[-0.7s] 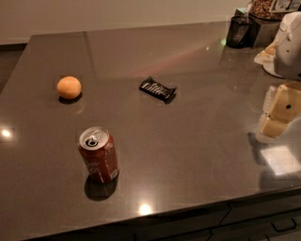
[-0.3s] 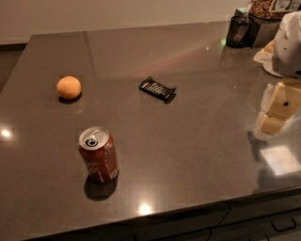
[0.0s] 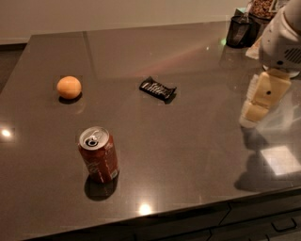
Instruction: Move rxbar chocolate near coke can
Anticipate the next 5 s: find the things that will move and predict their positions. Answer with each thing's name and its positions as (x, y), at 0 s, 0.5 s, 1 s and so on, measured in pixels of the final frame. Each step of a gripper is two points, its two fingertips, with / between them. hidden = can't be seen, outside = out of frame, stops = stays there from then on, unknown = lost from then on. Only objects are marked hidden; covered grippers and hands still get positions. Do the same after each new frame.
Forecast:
black chocolate rxbar: (158, 89) (158, 89) (158, 89) (158, 89) (158, 89) (158, 89) (160, 91) (159, 97) (148, 110) (138, 121) (134, 130)
robot gripper with beige fingers: (246, 124)/(248, 54) (206, 104)/(218, 52) (180, 99)/(195, 56) (163, 100)/(179, 63) (152, 102)/(167, 71) (155, 98)/(163, 83) (159, 97)/(163, 89) (159, 99)/(161, 93) (151, 104)/(152, 100) (142, 114)/(140, 109) (137, 121)/(135, 117)

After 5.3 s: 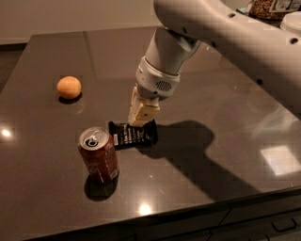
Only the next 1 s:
robot gripper with beige fingers: (136, 126)/(133, 121) (139, 134)/(131, 117) (147, 150)/(126, 96)

